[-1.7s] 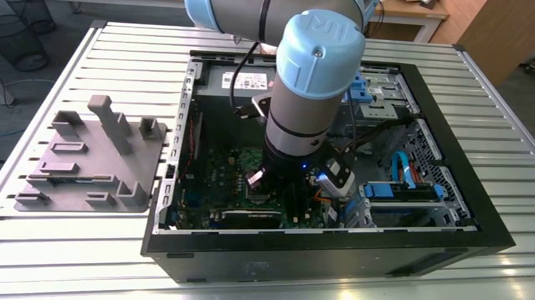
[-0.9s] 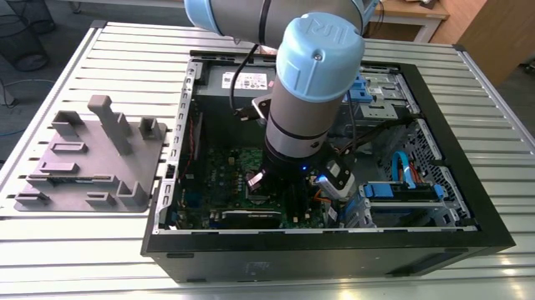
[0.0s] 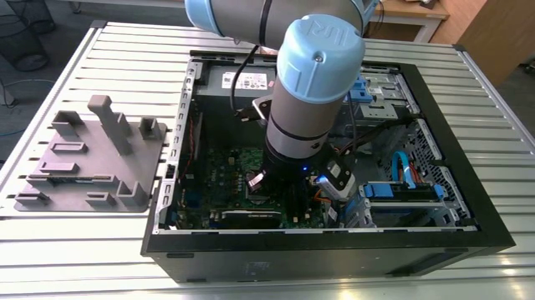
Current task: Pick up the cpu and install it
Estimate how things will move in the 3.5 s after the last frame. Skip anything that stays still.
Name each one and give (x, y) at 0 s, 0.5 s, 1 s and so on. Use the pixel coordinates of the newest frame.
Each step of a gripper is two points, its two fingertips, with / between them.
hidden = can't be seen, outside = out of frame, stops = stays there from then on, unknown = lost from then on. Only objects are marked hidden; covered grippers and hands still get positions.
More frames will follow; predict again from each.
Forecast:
gripper: (281, 200)/(280, 200) (281, 200)/(280, 200) (281, 197)/(281, 197) (282, 194)/(281, 194) (280, 194)/(280, 194) (272, 192)/(271, 192) (267, 189)/(267, 190) (266, 186)/(266, 186)

